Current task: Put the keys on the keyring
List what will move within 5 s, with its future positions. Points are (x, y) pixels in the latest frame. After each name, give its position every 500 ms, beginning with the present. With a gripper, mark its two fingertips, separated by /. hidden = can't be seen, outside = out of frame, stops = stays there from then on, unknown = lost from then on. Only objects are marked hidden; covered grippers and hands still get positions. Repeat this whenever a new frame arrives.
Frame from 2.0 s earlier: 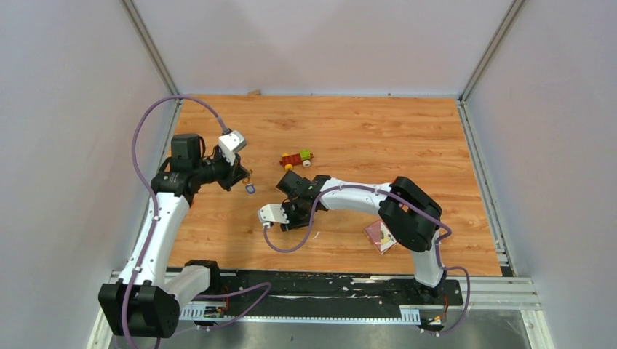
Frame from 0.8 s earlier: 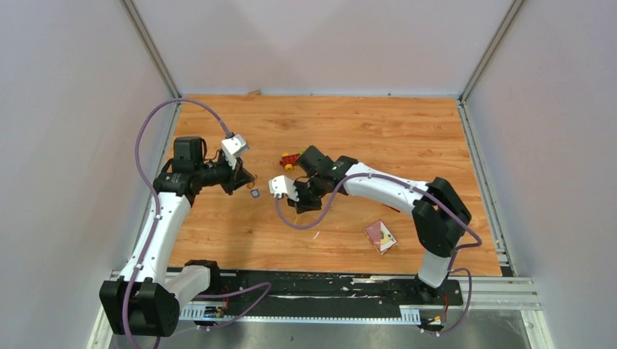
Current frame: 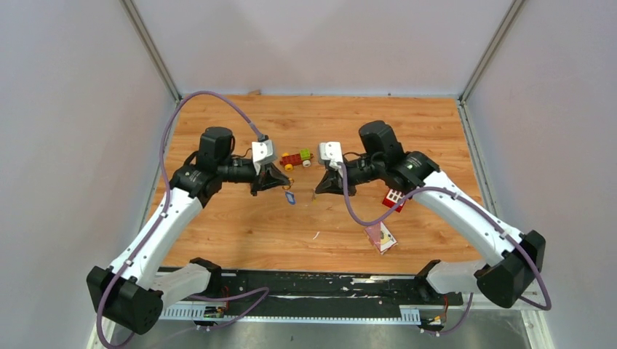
metal keyring clip: (288, 185) (302, 179) (315, 179) (314, 183) (312, 189) stops
key with blue tag: (290, 198) (301, 190) (316, 193) (311, 199) stops
small yellow key: (314, 195) (325, 187) (329, 183) (323, 186) stops
robot's left gripper: (289, 181)/(289, 181) (310, 179)/(310, 179) (317, 175)/(317, 175) (316, 179)/(316, 179) stops
robot's right gripper: (315, 192)/(315, 191) (329, 182)/(330, 181) (330, 182)/(330, 181) (325, 188)/(325, 187) stops

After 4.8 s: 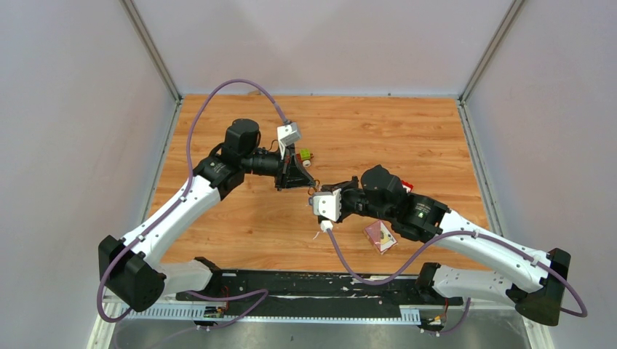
robot's right gripper: (321, 189)/(321, 188) (322, 189)/(322, 188) (322, 188)/(322, 187) (322, 189)/(322, 188) (322, 189)/(322, 188) (322, 188)/(322, 187) (322, 186)/(322, 185) (323, 183)/(323, 182) (323, 180)/(323, 179) stops

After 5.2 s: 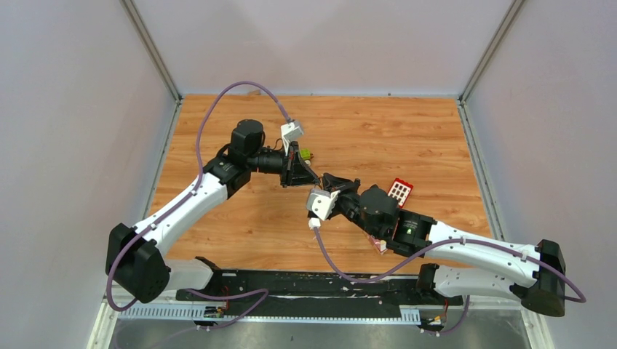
metal keyring clip: (319, 184) (313, 193) (307, 197) (304, 196) (303, 199) stops
key with blue tag: (314, 196) (312, 202) (307, 207) (302, 207) (302, 209) (300, 215) (304, 210) (305, 211) (306, 210) (307, 210) (303, 214)
small yellow key: (322, 179) (318, 186) (313, 193) (308, 196) (306, 197) (309, 202) stops
robot's left gripper: (321, 182)/(321, 182) (316, 190)/(316, 190) (310, 195)/(310, 195) (306, 191)/(306, 191) (304, 197)/(304, 197) stops
robot's right gripper: (323, 176)/(323, 175) (320, 184)/(320, 183) (321, 185)/(322, 183) (325, 185)/(328, 174) (315, 213)/(319, 178) (309, 216)/(308, 195) (308, 214)/(307, 207) (311, 207)/(311, 206) stops

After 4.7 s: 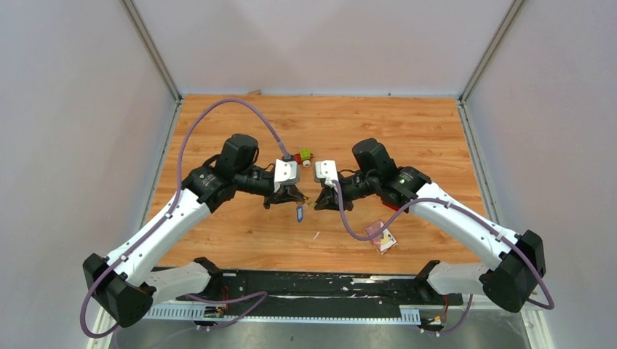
metal keyring clip: (303, 201) (303, 203) (311, 204) hidden (299, 228) (305, 226) hidden hidden hidden (334, 202) (335, 202)
key with blue tag: (300, 214) (304, 213) (312, 216) (322, 213) (307, 225) (299, 231) (309, 223) (312, 219) (319, 213) (323, 210) (324, 209)
robot's left gripper: (304, 199)/(304, 199) (304, 199)/(304, 199) (302, 206)/(301, 212) (275, 178)/(283, 203) (243, 154)/(263, 173) (237, 149)/(259, 166) (239, 149)/(261, 167) (241, 151)/(262, 170) (243, 154)/(263, 174) stops
robot's right gripper: (315, 208)/(315, 205) (315, 206)/(315, 205) (318, 201)/(318, 200) (331, 197)/(331, 195) (312, 223)/(312, 222) (324, 220)/(324, 219) (336, 210)/(336, 209) (342, 204)/(342, 203) (347, 199)/(347, 197) (354, 194)/(354, 189) (355, 191)/(356, 185)

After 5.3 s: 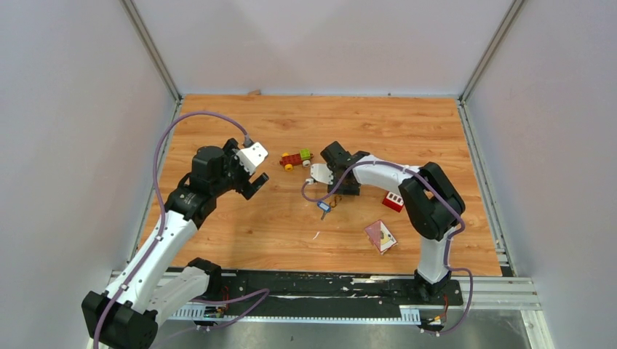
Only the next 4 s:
robot's left gripper: (241, 156)/(261, 178) (231, 151)/(254, 170) (215, 147)/(242, 158) (199, 143)/(227, 147) (203, 140)/(231, 149) (202, 147)/(231, 156) (203, 152)/(231, 160) stops
robot's right gripper: (356, 189)/(357, 174) (369, 182)/(376, 156) (378, 148)/(401, 130) (391, 143)/(422, 133) (389, 153)/(420, 140) stops

